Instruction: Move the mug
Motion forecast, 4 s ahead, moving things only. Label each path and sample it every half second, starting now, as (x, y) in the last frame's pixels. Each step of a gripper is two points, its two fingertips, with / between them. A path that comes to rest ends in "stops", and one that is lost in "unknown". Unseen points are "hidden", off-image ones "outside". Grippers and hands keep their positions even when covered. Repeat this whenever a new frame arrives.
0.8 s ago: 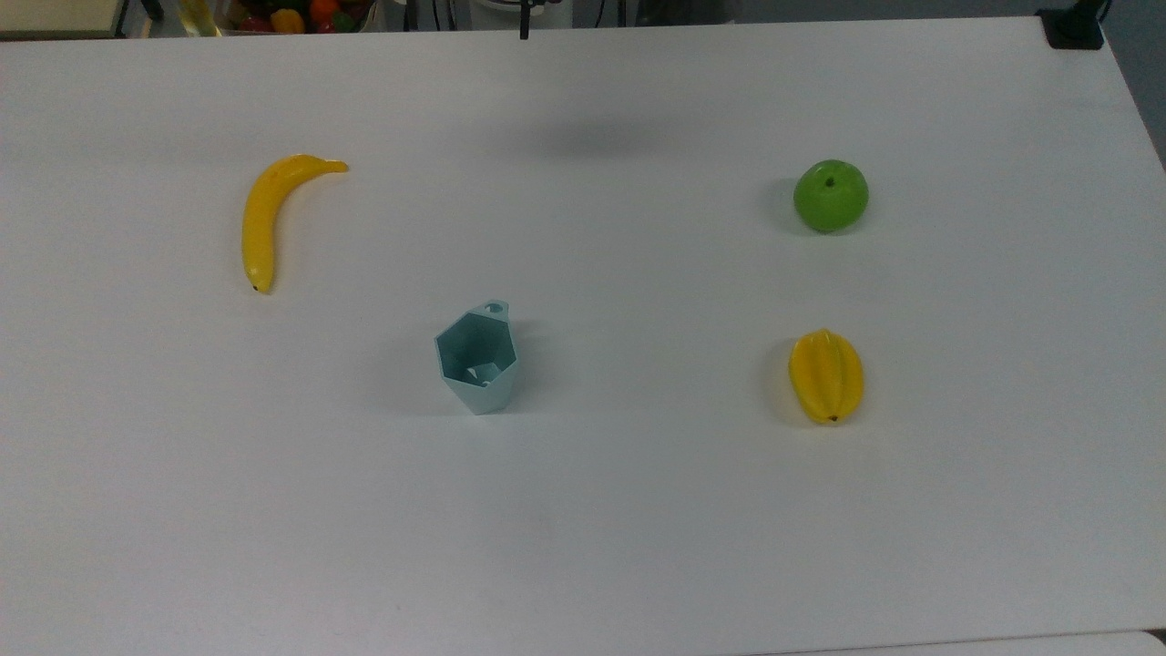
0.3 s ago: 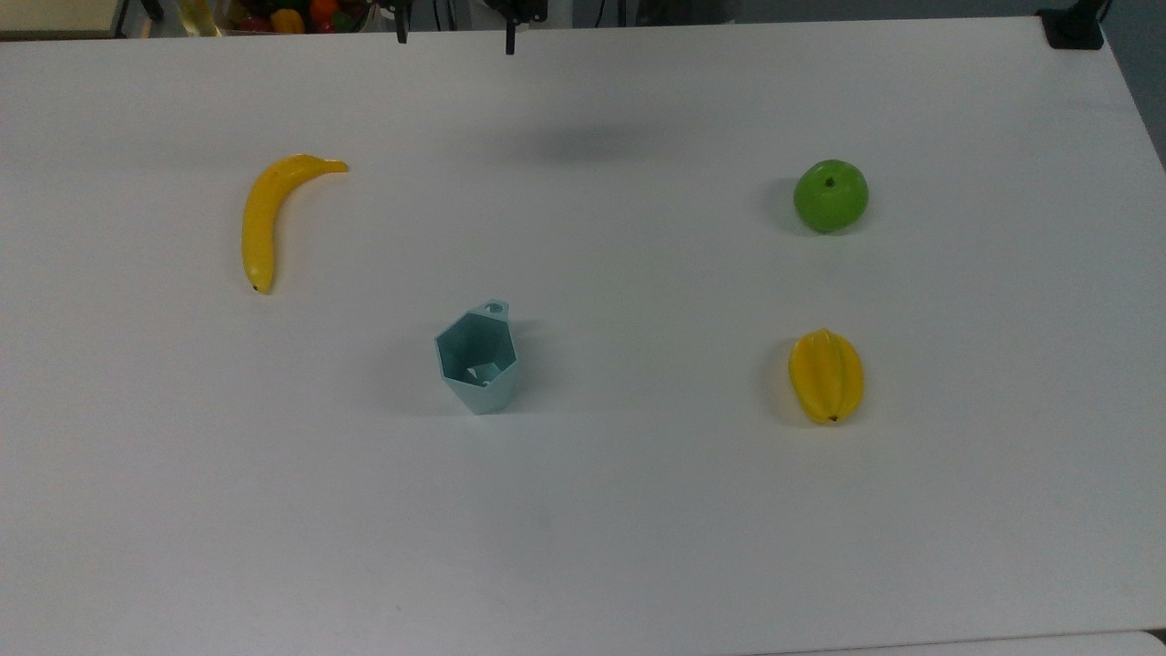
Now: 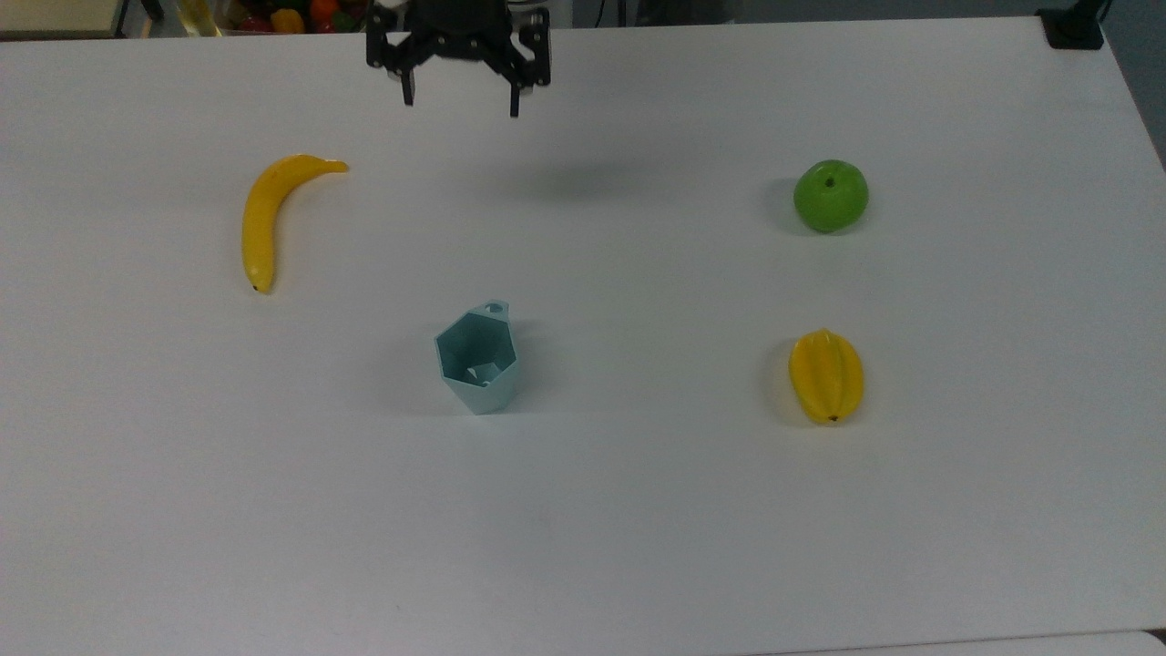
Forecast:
teal hexagonal mug: (479, 359) (479, 359) (479, 359) (478, 359) (474, 354) (504, 272) (524, 214) stops
gripper: (417, 102)/(509, 112) (439, 226)/(522, 243) (457, 298)/(520, 312) (479, 321)/(508, 328) (481, 316)/(502, 321) (497, 209)/(518, 212) (520, 186)/(541, 189) (489, 148)/(563, 160) (451, 113)/(542, 131)

